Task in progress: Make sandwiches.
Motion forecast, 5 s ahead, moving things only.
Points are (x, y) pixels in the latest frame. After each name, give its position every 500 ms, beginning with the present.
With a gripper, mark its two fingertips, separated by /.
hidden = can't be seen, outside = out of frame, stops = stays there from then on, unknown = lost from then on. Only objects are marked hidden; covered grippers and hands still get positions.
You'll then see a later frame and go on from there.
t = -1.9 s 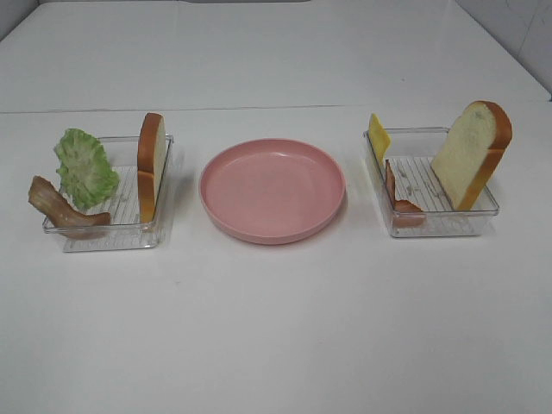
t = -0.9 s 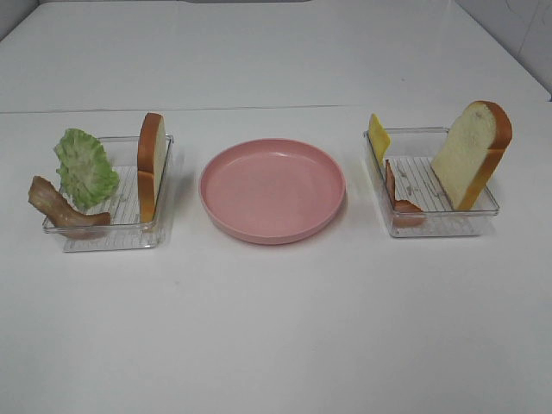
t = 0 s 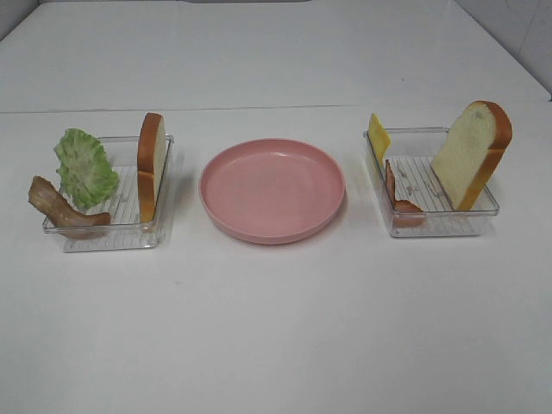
white bread slice: (151, 167) (151, 167) (151, 167) (151, 167) (151, 167) (151, 167) (151, 167) (151, 167) (151, 167) (144, 170) (153, 129)
left gripper: outside outside outside outside (0, 85)/(22, 91) (40, 93)/(86, 102) (92, 109)/(164, 119) (101, 128)/(162, 135) (110, 146)/(161, 151) (125, 152)/(148, 157) (128, 103)/(151, 107)

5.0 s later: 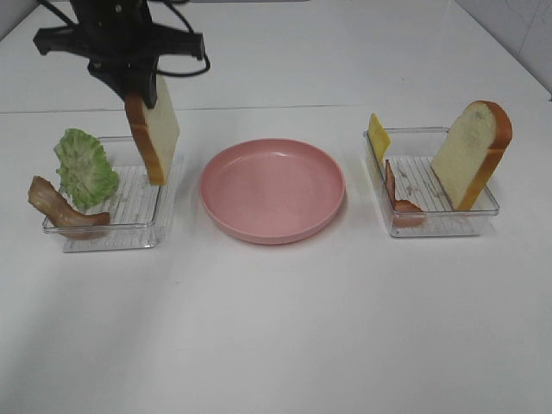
white bread slice: (153, 129) (220, 93) (251, 127) (281, 166) (271, 177) (267, 185) stops
left gripper: (128, 103)/(151, 107) (179, 74)/(204, 73) (209, 112)/(234, 108) (238, 154)/(262, 149) (223, 165)/(272, 147) (200, 124)/(249, 111) (136, 96)/(191, 87) (62, 72)/(124, 66) (25, 83)/(89, 81) (46, 147)/(102, 146) (59, 145)/(98, 152)

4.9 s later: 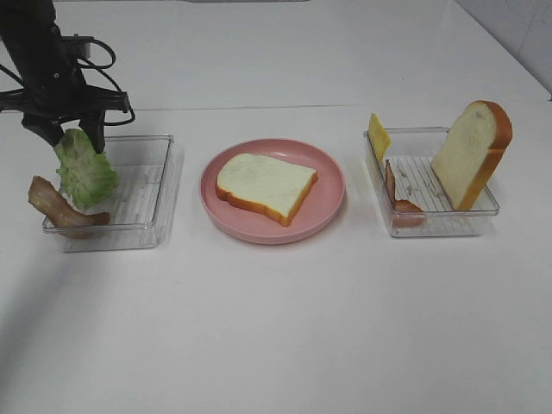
green lettuce leaf: (85, 168) (87, 156) (112, 110) (220, 72) (280, 136) (284, 163) (269, 175) (259, 182) stops
left gripper: (58, 146)/(99, 153) (70, 140)/(90, 146) (103, 97)/(116, 103) (199, 62)/(215, 64) (262, 123)/(277, 126) (253, 139)/(280, 138) (220, 136)/(263, 127) (167, 119)/(222, 108) (73, 71)/(134, 68) (10, 40)/(76, 41) outside

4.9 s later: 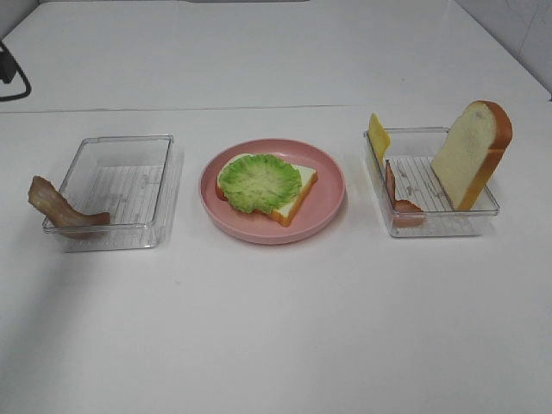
brown bacon strip: (66, 210) (66, 210) (66, 210) (66, 210) (67, 212) (78, 205) (130, 160) (212, 114) (281, 119) (304, 145) (298, 162)
left gripper: outside (0, 190)/(46, 189) (14, 200)/(60, 196) (29, 207)/(69, 201) (42, 204)/(62, 203) (62, 188)/(73, 192) (120, 144)/(132, 144) (202, 101)/(215, 97) (269, 105)/(283, 100) (268, 119)/(286, 112) (211, 108)/(237, 99)

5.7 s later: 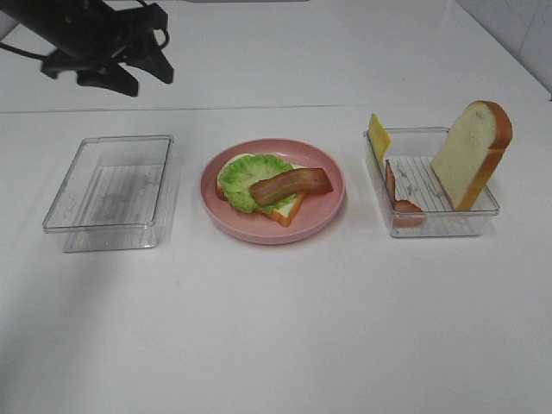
pinkish bacon strip: (400, 199) (400, 199) (400, 199) (400, 199) (400, 199) (400, 199) (400, 199) (400, 199) (400, 199) (398, 197) (365, 158)
right gripper: outside outside outside outside outside outside (507, 129)/(515, 141) (443, 122)/(471, 128) (398, 144)/(432, 147) (374, 176)/(402, 179) (350, 130)/(370, 136)

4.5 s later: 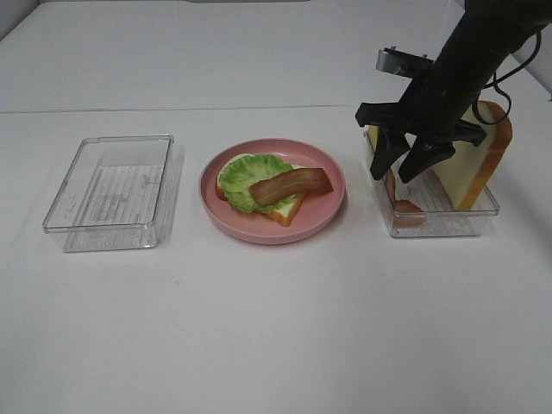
pinkish bacon strip: (400, 199) (367, 160) (334, 122) (272, 105) (238, 130) (246, 154) (254, 166) (262, 177) stops
right gripper: (376, 179)/(405, 182) (352, 133)/(372, 139) (328, 87)/(340, 95) (273, 69)/(279, 78) (244, 102)/(250, 110) (257, 133)/(263, 139) (270, 139)/(295, 144) (287, 140)/(331, 142) (353, 106)/(399, 103) (364, 122)/(409, 126) (359, 139)/(400, 142)

